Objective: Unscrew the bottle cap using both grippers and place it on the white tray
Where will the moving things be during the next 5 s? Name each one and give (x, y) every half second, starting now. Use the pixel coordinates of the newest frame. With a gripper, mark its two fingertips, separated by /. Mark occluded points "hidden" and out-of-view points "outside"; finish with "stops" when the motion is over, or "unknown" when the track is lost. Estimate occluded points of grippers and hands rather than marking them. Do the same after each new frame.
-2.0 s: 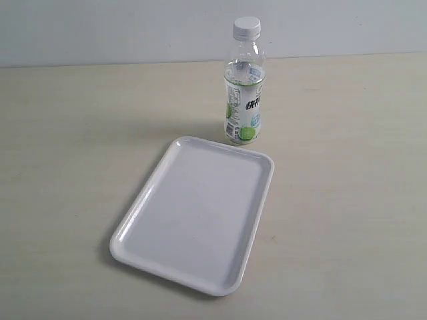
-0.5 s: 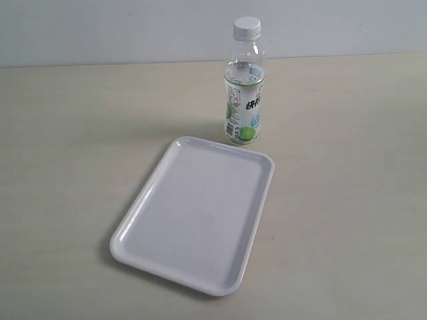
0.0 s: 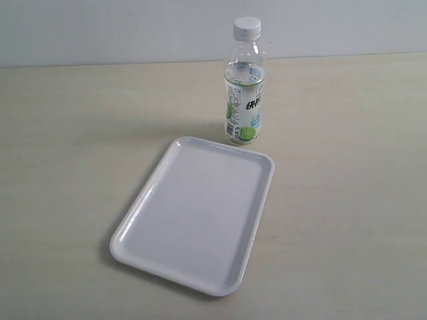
robot's right gripper: outside outside outside outside outside outside (424, 113)/(424, 113) (320, 143)/(320, 143) (274, 123)/(275, 123) (271, 124)/(296, 104) (262, 126)/(293, 103)

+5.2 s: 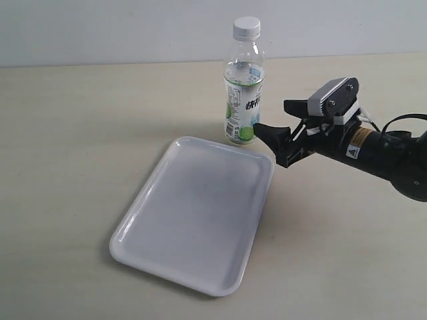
clear plastic bottle with lime label: (244, 84) (241, 84) (239, 83) (239, 83) (239, 83) (242, 81) (239, 83) (235, 85) stops
white bottle cap: (247, 28) (244, 28) (241, 27) (241, 27) (241, 27) (245, 25) (241, 28) (235, 32) stops
robot's right gripper: (255, 126)/(283, 104) (228, 128)/(254, 101) (219, 124)/(247, 99) (219, 117)/(248, 94) (216, 109)/(244, 89) (218, 112)/(243, 94) (217, 114)/(238, 97) (216, 115)/(236, 98) (214, 120)/(233, 101) stops

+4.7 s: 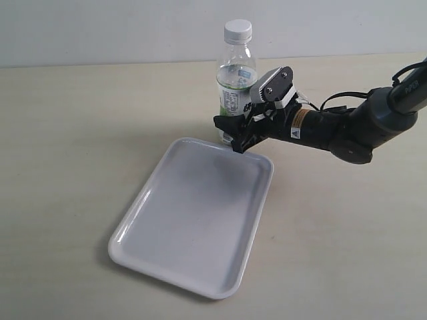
clear plastic bottle with lime label: (236, 85) (234, 85) (233, 86) (230, 87) (228, 88) stops
white bottle cap: (238, 31) (234, 33) (231, 35) (227, 39) (223, 41) (222, 44) stops
robot's left gripper: outside outside outside outside outside/(218, 37) (214, 17)/(225, 56) (213, 33)/(223, 71) (216, 27)/(224, 61) (216, 32)/(225, 57) (211, 41)/(231, 56) (208, 44)/(233, 55)

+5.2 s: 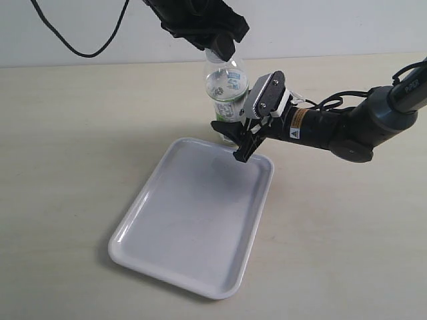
robot's left gripper: (208, 44)/(233, 55) (199, 38)/(229, 58) (211, 28)/(216, 66) (223, 25)/(222, 65) (223, 26)/(223, 64) (223, 32)/(224, 55) (217, 22)/(233, 56) (214, 16)/(222, 59) (216, 29)/(224, 70) (217, 35)/(223, 63) (217, 35)/(223, 63)

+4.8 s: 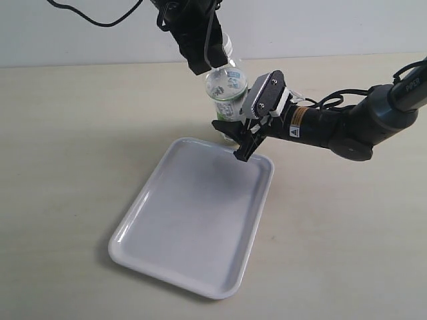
robot's left gripper: (217, 35)/(223, 63) (217, 34)/(223, 63) (215, 27)/(223, 58) (214, 26)/(224, 57) (212, 24)/(225, 61) (212, 29)/(225, 64) (212, 30)/(226, 65) (213, 30)/(225, 63) (214, 33)/(225, 57) (208, 36)/(232, 48) (209, 39)/(235, 46)

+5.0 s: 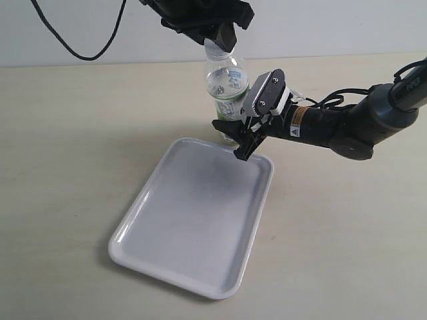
robot's left gripper: (209, 39)/(235, 46) (211, 29)/(239, 54) (223, 13)/(220, 58) (222, 23)/(218, 66) (220, 31)/(218, 63) (218, 32)/(219, 62) (206, 41)/(231, 52) (208, 37)/(235, 49) outside/(233, 28) (217, 8)/(222, 49) (218, 17)/(221, 58)

